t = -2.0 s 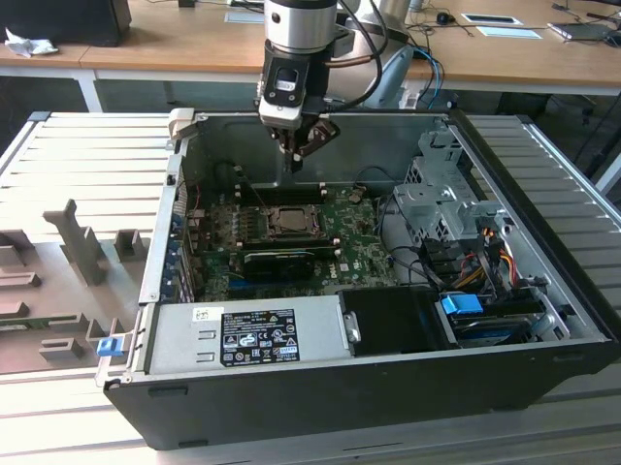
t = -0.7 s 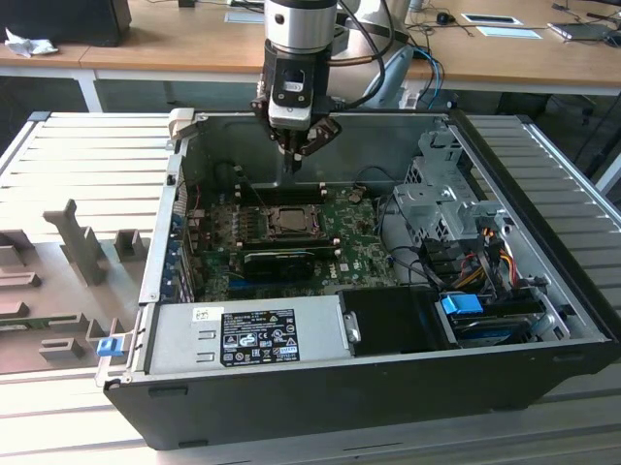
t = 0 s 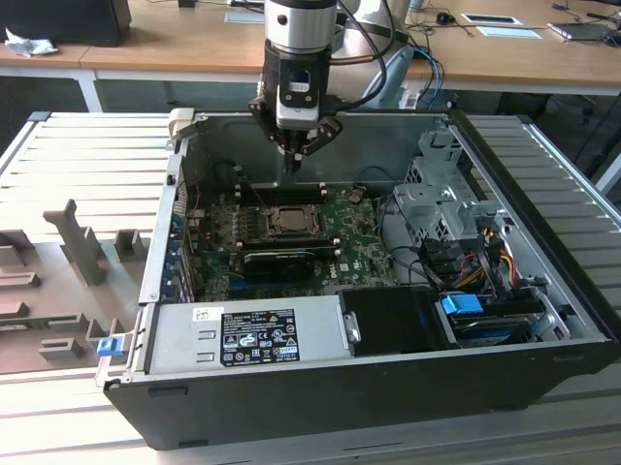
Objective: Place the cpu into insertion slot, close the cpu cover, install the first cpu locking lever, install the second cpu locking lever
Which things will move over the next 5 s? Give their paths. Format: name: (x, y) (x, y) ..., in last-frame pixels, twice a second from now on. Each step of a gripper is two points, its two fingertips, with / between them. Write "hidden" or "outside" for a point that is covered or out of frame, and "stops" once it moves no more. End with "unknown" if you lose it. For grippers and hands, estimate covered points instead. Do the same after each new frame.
gripper: (292, 177)/(292, 177) (292, 177)/(292, 177) (292, 177)/(292, 177) (292, 177)/(291, 177) (292, 177)/(291, 177) (291, 177)/(291, 177) (291, 177)/(291, 177) (291, 177)/(291, 177) (290, 179)/(289, 179) (288, 184)/(288, 184) (282, 185)/(281, 185)

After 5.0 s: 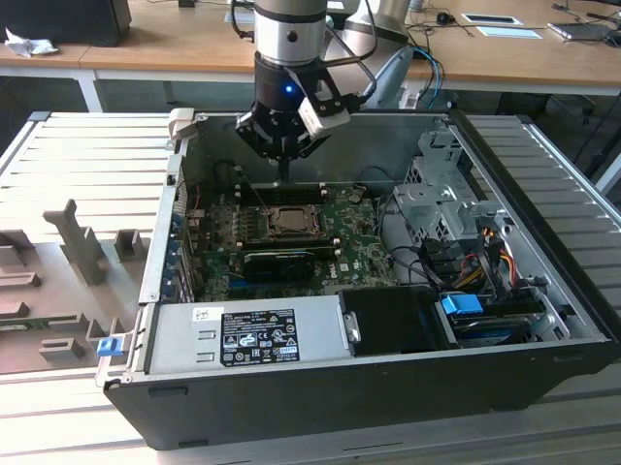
metal CPU locking lever: (253, 190) (253, 190) (253, 190) (253, 190) (253, 190) (253, 190) (253, 190) (260, 189) (271, 187) (287, 198) (287, 198)
gripper: (282, 185)/(281, 185) (277, 190)/(276, 190) (266, 195)/(266, 195) (255, 197)/(254, 197) (245, 200)/(244, 200) (241, 199)/(240, 199) (240, 195)/(239, 195) (246, 191)/(245, 191) (267, 191)/(266, 191) (282, 190)/(281, 190) (283, 194)/(282, 194)

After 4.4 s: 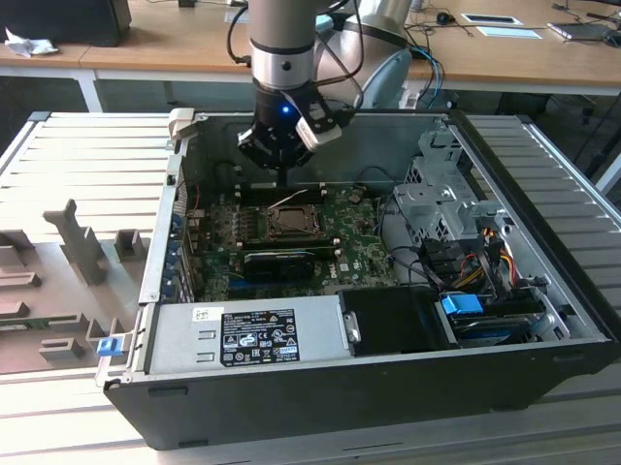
gripper: (281, 191)/(281, 191) (282, 193)/(282, 193) (289, 198)/(288, 198) (290, 200)/(290, 200) (293, 200)/(293, 200) (296, 201)/(296, 201) (299, 203)/(298, 203) (299, 205)/(299, 205) stops

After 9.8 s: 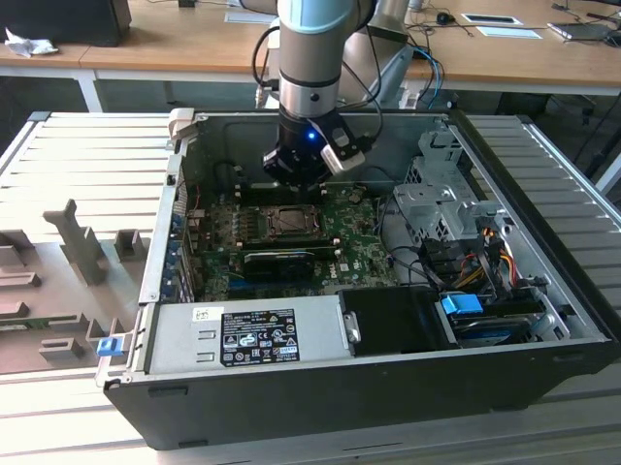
gripper: (302, 206)/(302, 206) (303, 206)/(302, 206) (304, 193)/(303, 193) (305, 196)/(305, 196) (306, 212)/(305, 212) (307, 222)/(306, 222) (301, 228)/(301, 228) (296, 231)/(296, 231) (285, 235)/(284, 235) (283, 240)/(283, 240) (278, 241)/(277, 241)

